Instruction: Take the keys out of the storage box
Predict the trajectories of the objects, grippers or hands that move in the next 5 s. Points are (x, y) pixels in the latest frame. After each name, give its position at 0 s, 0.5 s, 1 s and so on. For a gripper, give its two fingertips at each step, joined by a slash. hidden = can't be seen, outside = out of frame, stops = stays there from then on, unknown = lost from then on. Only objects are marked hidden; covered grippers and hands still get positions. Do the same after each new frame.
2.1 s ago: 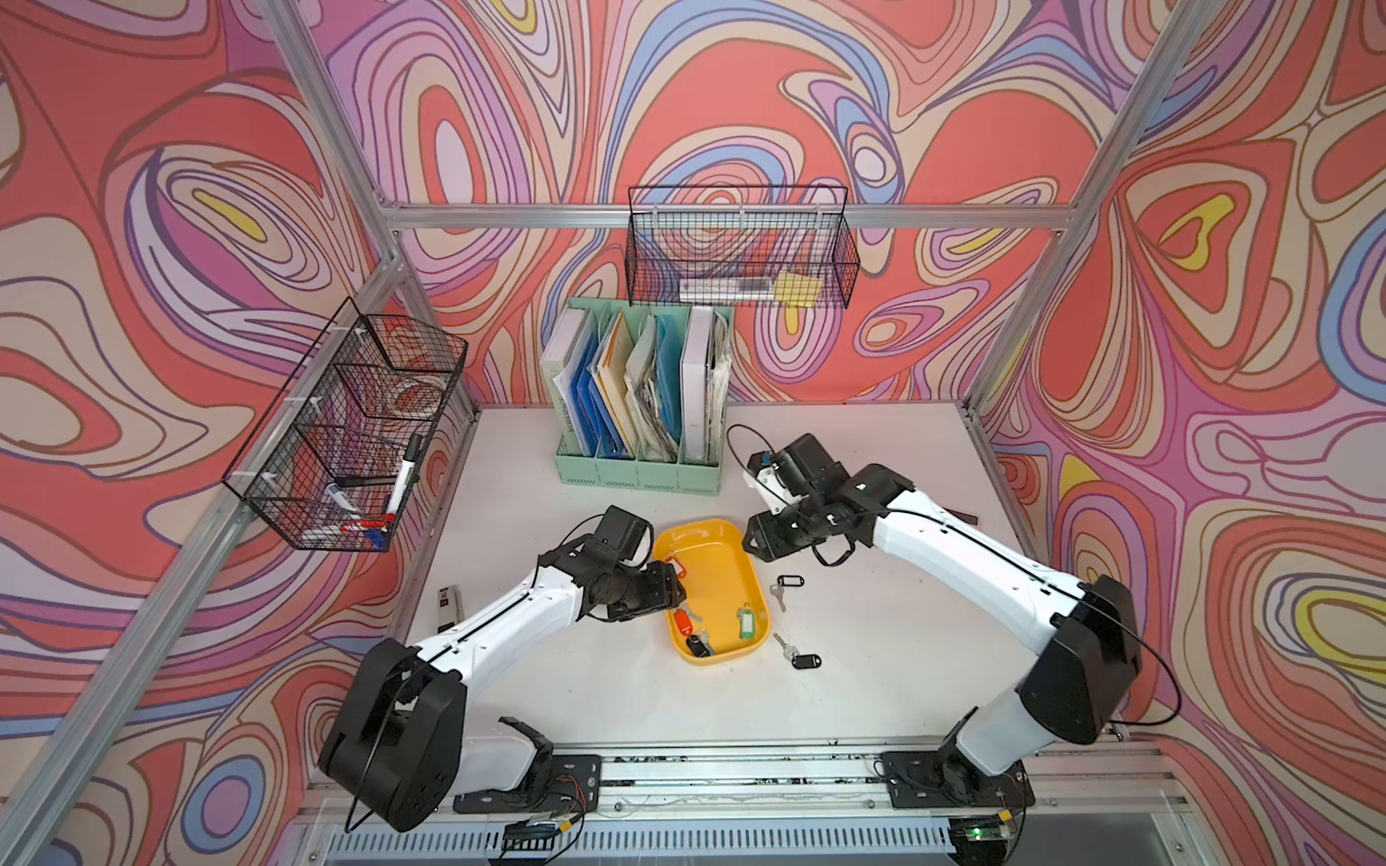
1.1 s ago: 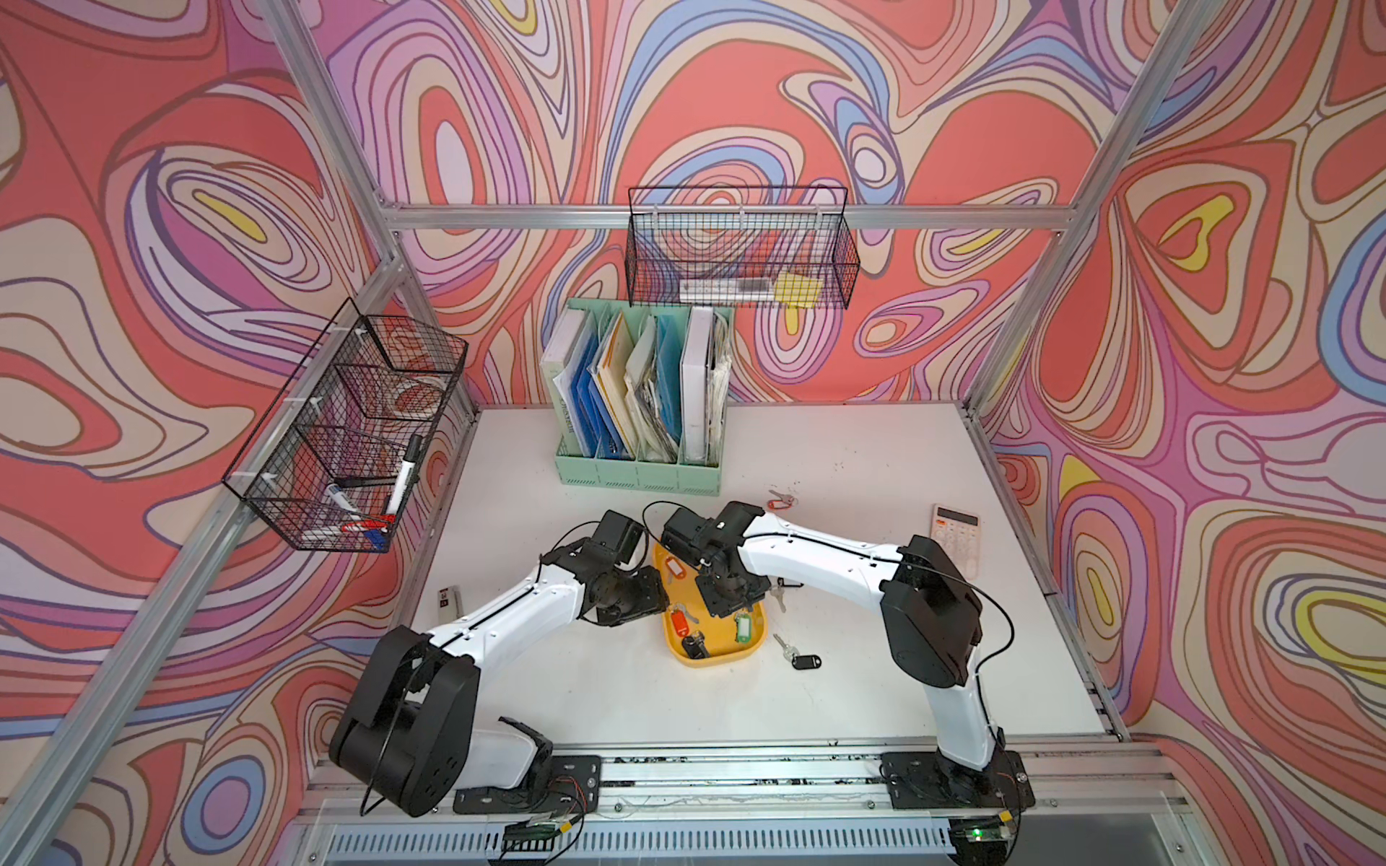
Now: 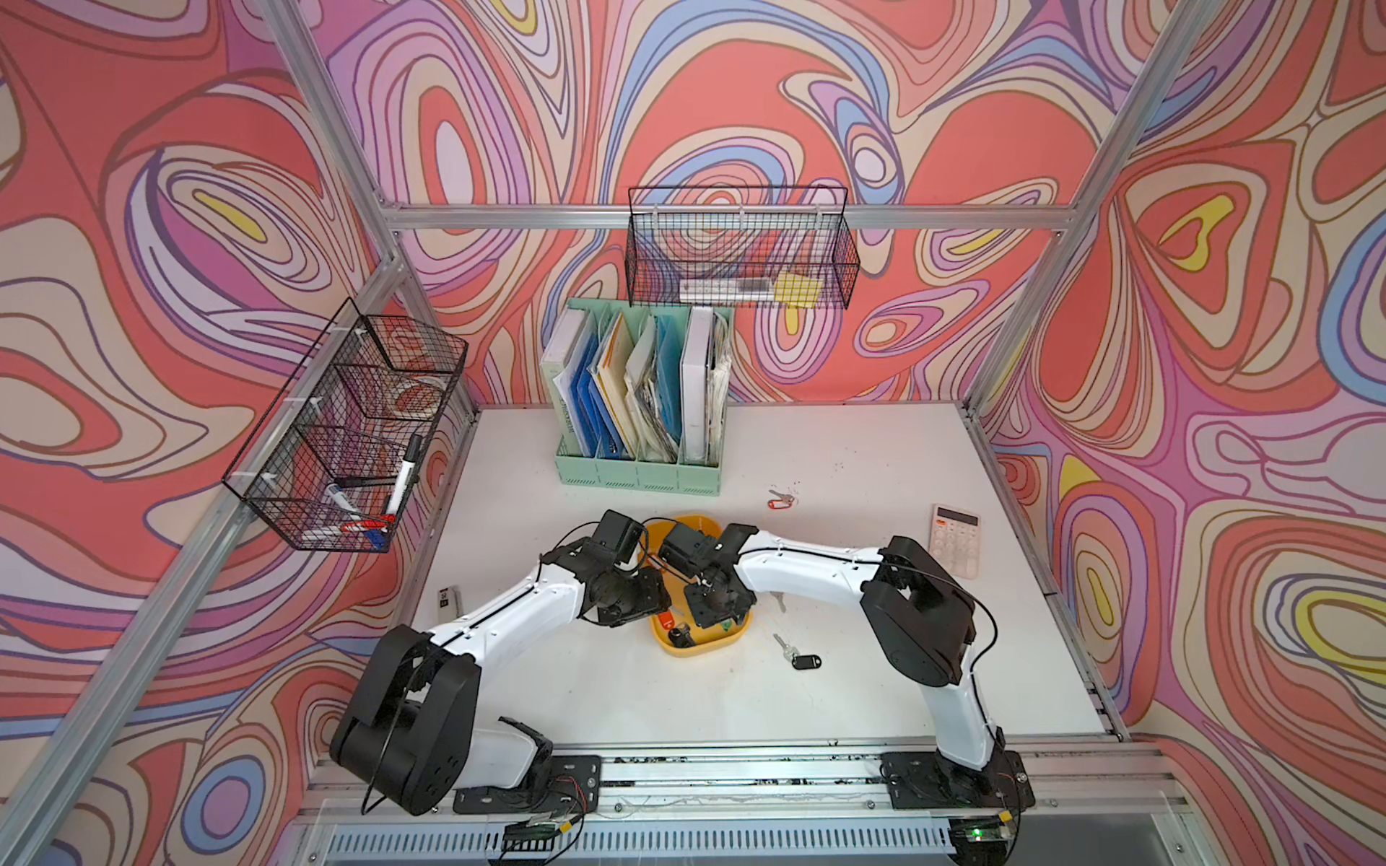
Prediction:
key with green tag: (730, 619) (710, 602) (706, 602) (706, 602) hidden hidden (803, 508) (825, 504) (832, 502) hidden hidden
robot's left gripper: (642, 612)/(670, 602) (639, 609)/(668, 600) (632, 606)/(663, 596) (627, 606)/(659, 596) (609, 598)/(649, 586) (584, 588)/(639, 571) (582, 589)/(638, 573) (584, 592)/(639, 576) (594, 597)/(648, 583) (612, 564)/(641, 541) (638, 549)/(655, 532)
robot's right gripper: (705, 616)/(726, 608) (687, 593)/(705, 583) (690, 584)/(705, 577) (696, 586)/(698, 585) (696, 562)/(698, 562) (756, 500)/(757, 500) (823, 477)/(825, 476) (830, 484)/(831, 484) (824, 479)/(834, 478) (798, 470)/(813, 471) (690, 531)/(704, 528)

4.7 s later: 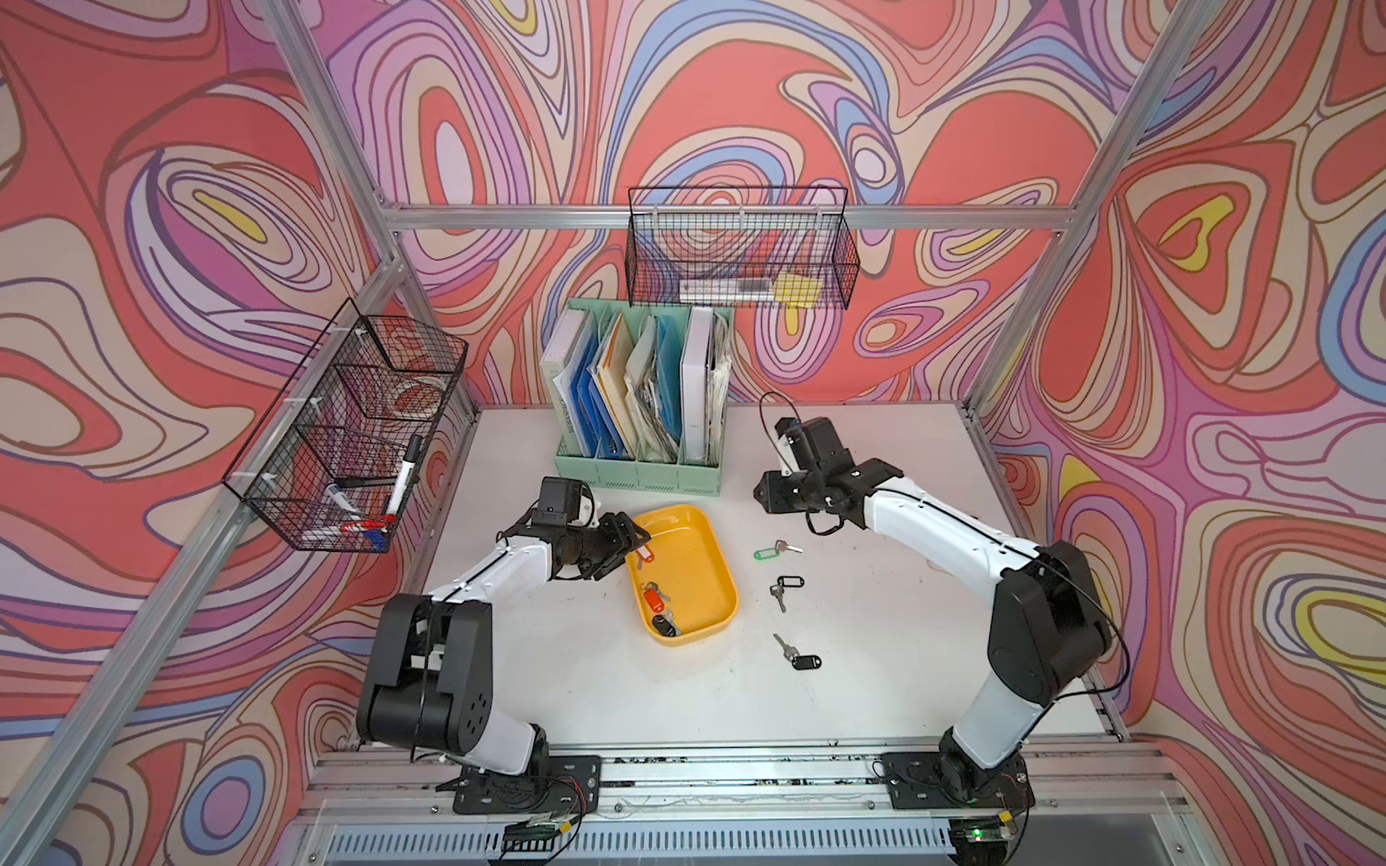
key with red and white tag: (645, 552) hidden hidden hidden hidden hidden hidden hidden (669, 569) stops
robot's right gripper: (756, 494)/(771, 493) (670, 553)/(683, 549) (657, 568)/(672, 563) (655, 545)/(667, 540) (665, 540)/(674, 536) (664, 541)/(673, 536) (677, 556)/(688, 551) (671, 553)/(687, 545) (663, 548)/(679, 540) (663, 552)/(680, 546) (662, 556)/(677, 552)

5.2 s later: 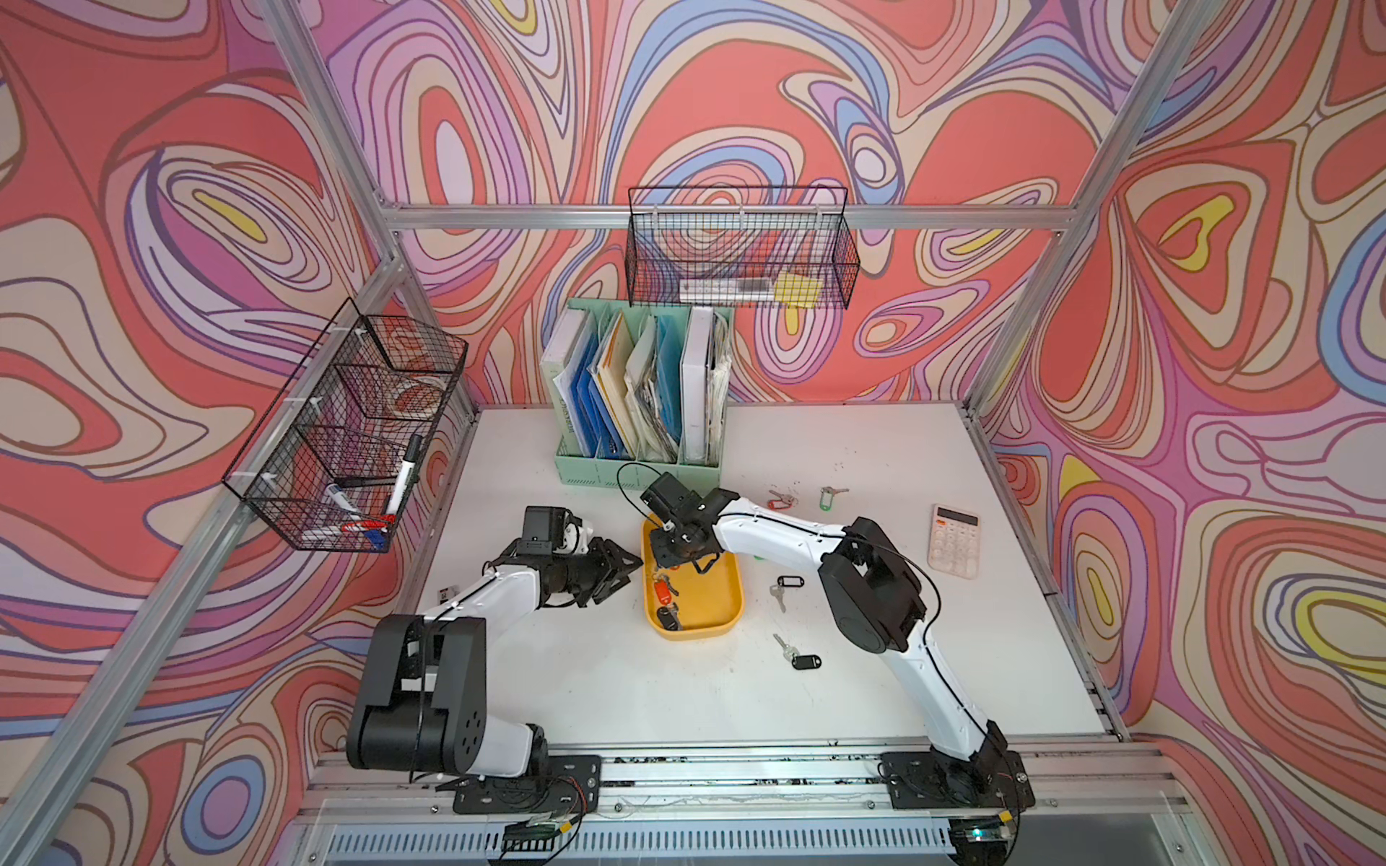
key with red and white tag: (665, 565) hidden hidden (669, 554) (665, 556) (665, 556) (665, 556) hidden hidden (810, 537) (830, 545)
robot's left gripper: (629, 580)/(642, 563) (629, 580)/(642, 563) (628, 582)/(641, 565) (628, 582)/(641, 565) (628, 582)/(641, 565) (628, 582)/(641, 565) (628, 582)/(641, 565) (627, 581)/(641, 563) (606, 569)/(632, 543) (579, 575)/(618, 544) (580, 581)/(619, 550)
robot's right gripper: (663, 555)/(674, 551) (670, 550)/(672, 549) (672, 541)/(674, 540) (668, 530)/(679, 527) (663, 539)/(676, 536) (657, 542)/(669, 540) (657, 542)/(659, 542) (668, 521)/(669, 520) (739, 499)/(740, 499) (812, 520)/(814, 520) (831, 531)/(833, 531)

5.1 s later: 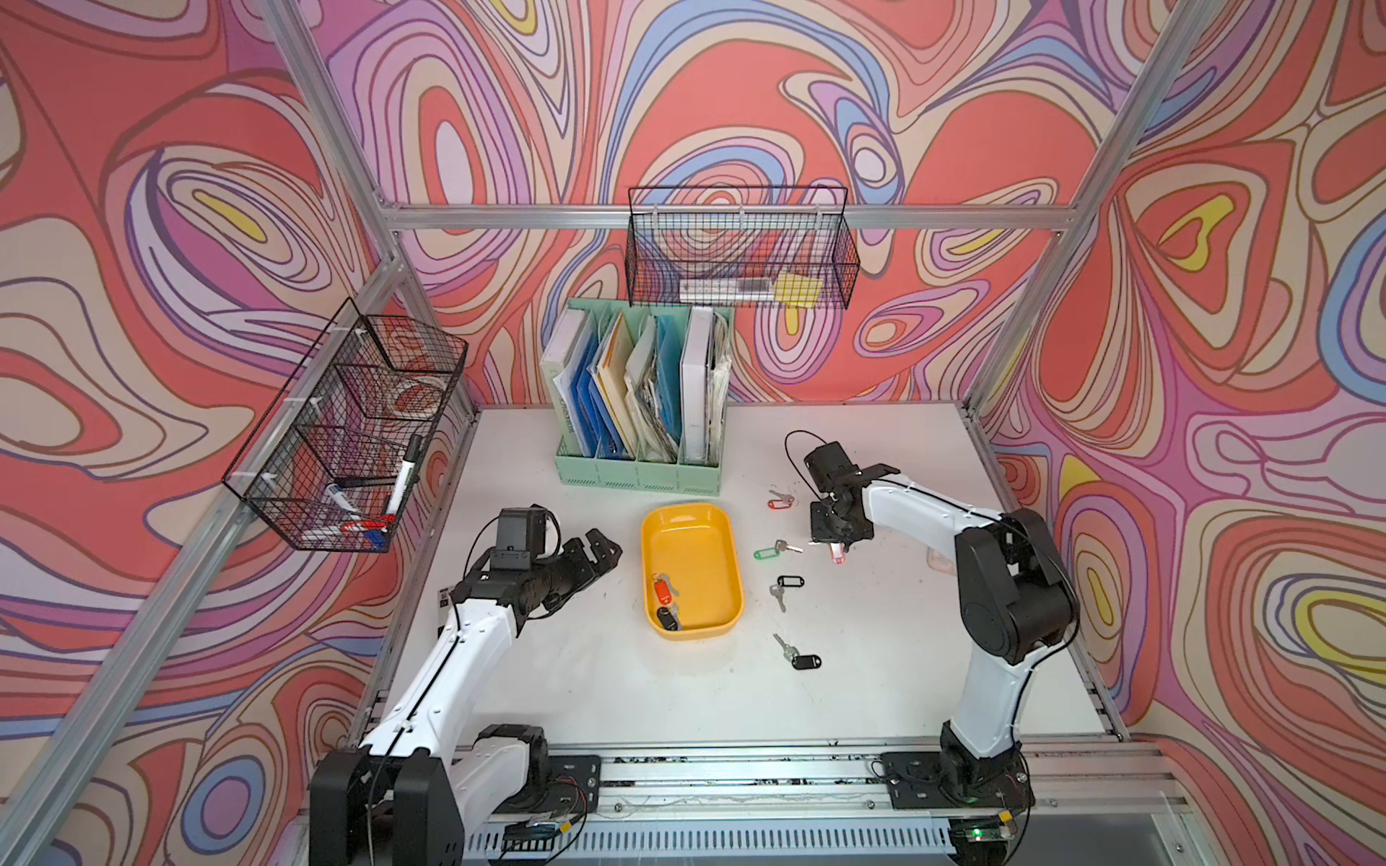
key with orange-red tag: (665, 591) (665, 591) (665, 591) (665, 591) (665, 591) (665, 591) (665, 591) hidden hidden (693, 579) (693, 581)
robot's left gripper: (580, 582)/(620, 551) (584, 581)/(622, 551) (602, 578)/(633, 550) (623, 572)/(643, 547) (627, 583)/(644, 562) (631, 592)/(645, 573) stops
robot's right gripper: (834, 533)/(836, 533) (832, 512)/(845, 512) (803, 496)/(817, 497) (721, 550)/(731, 549) (685, 572)/(693, 570) (664, 582)/(678, 576) (658, 587)/(672, 579) (675, 578)/(689, 570) (687, 570)/(702, 560) stops

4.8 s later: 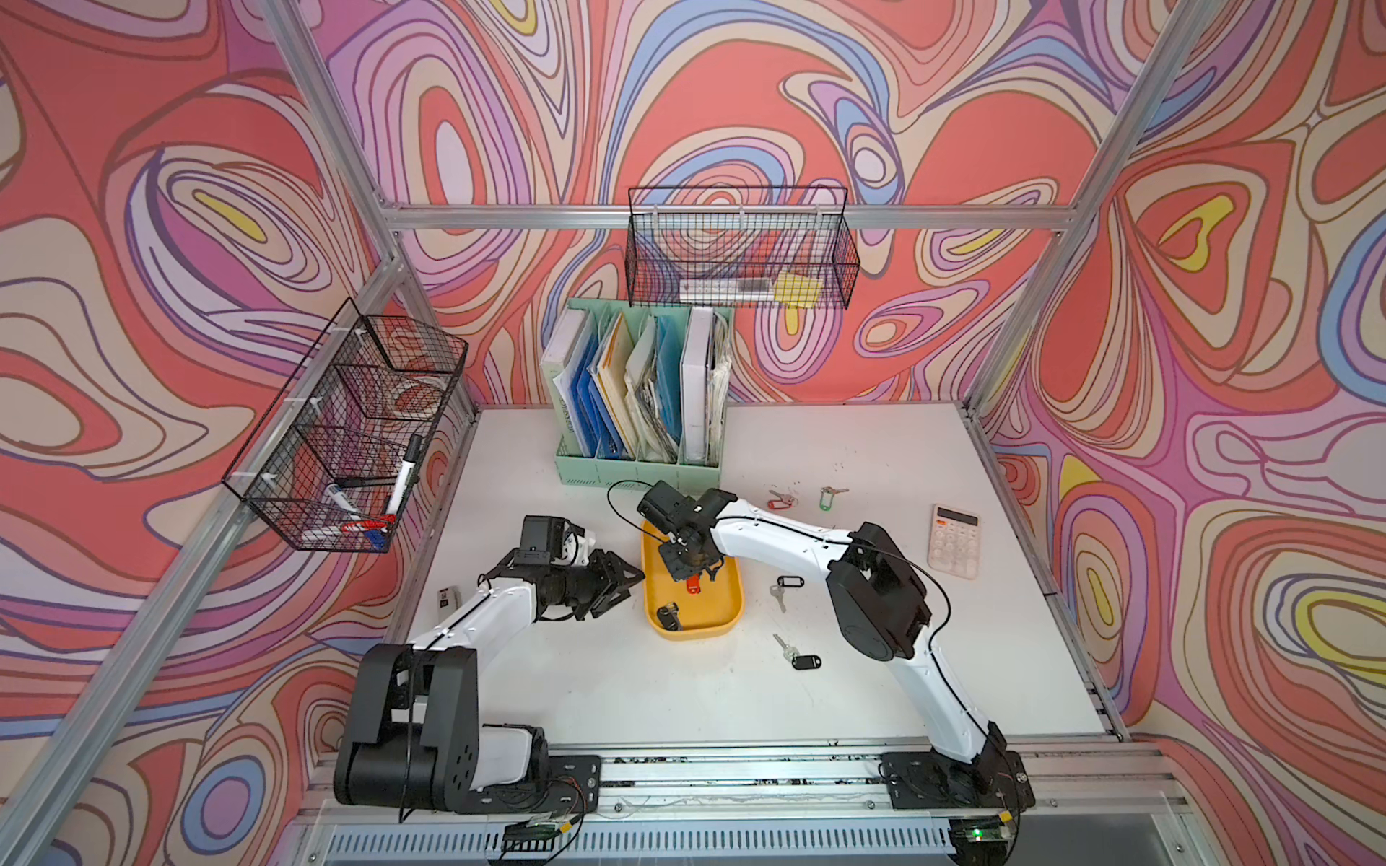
key with orange-red tag: (693, 580) (693, 582) (704, 578) hidden hidden (840, 576) (840, 578) (838, 585) stops
robot's left gripper: (630, 594)/(644, 576) (629, 595)/(644, 577) (629, 594)/(643, 577) (626, 588)/(641, 570) (596, 579)/(627, 554) (583, 583)/(620, 555) (585, 585)/(622, 557) (605, 584)/(638, 562) (629, 593)/(663, 578) (634, 593)/(659, 583) (640, 584)/(651, 581)
robot's right gripper: (683, 565)/(695, 558) (685, 568)/(693, 564) (690, 566)/(691, 565) (698, 544)/(699, 543) (775, 542)/(777, 541) (837, 561)/(839, 561) (837, 566)/(839, 566) (832, 553)/(848, 552) (835, 509)/(883, 512) (836, 509)/(892, 516) (837, 510)/(893, 519)

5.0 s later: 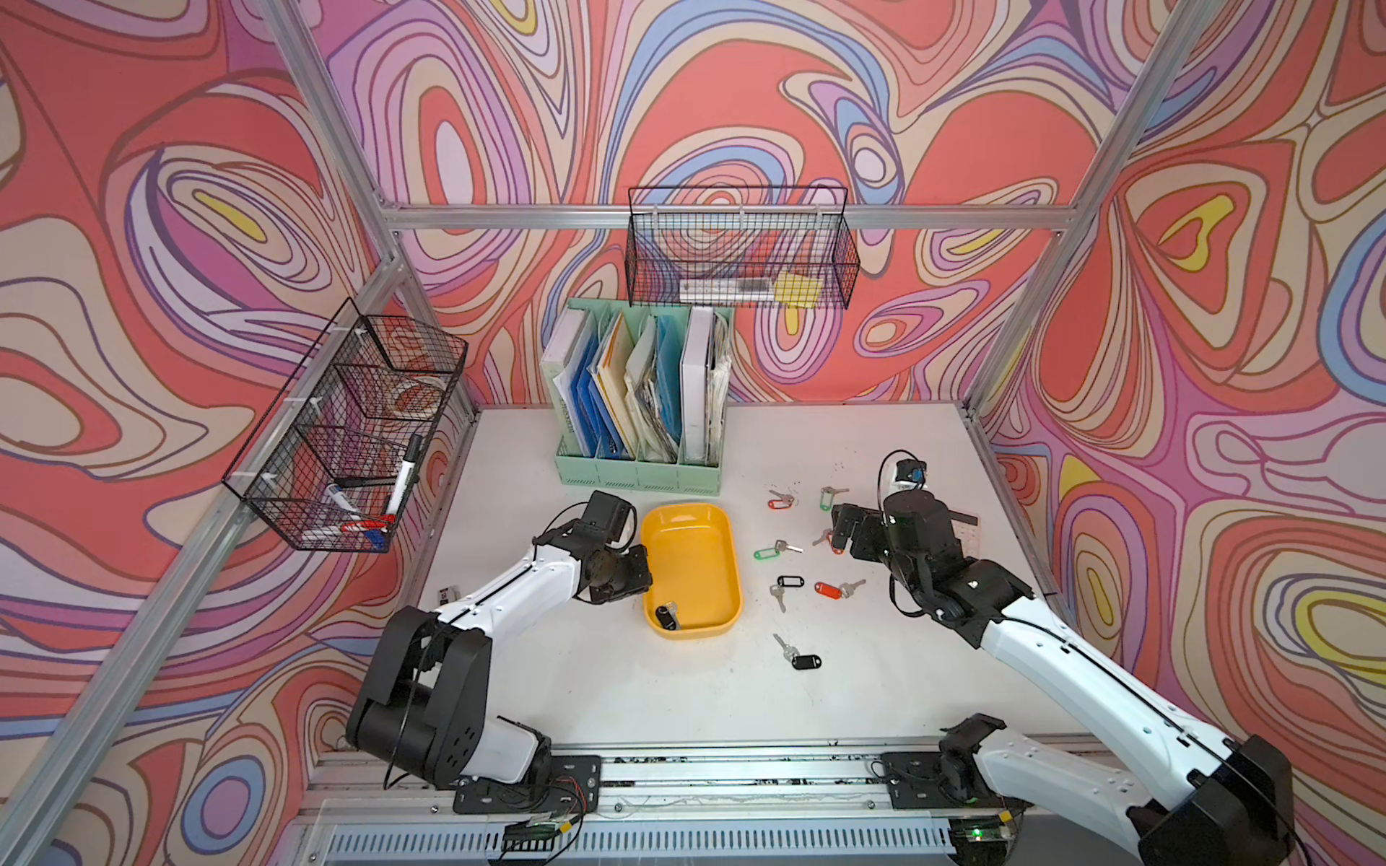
yellow storage box: (691, 572) (677, 580) (672, 600) (670, 624) (682, 612) (698, 581) (704, 578) (710, 582) stops
key with black tag: (665, 617) (648, 627) (643, 643) (661, 611) (681, 581) (693, 549) (699, 544) (700, 546) hidden hidden hidden
robot's left gripper: (640, 585)/(651, 581) (632, 589)/(637, 588) (628, 610)/(633, 609) (623, 626)/(629, 624) (625, 613)/(631, 612) (653, 589)/(658, 588) (656, 590)/(669, 587) (659, 610)/(676, 604) (671, 620)/(690, 612) (644, 616)/(679, 601) (638, 614)/(675, 597)
robot's right gripper: (837, 510)/(893, 519) (838, 509)/(894, 519) (833, 513)/(889, 522) (831, 517)/(886, 525) (820, 519)/(874, 526) (783, 513)/(825, 517) (773, 535)/(807, 538) (724, 560)/(755, 556) (692, 562)/(715, 555) (683, 551)/(704, 547) (682, 546)/(702, 543)

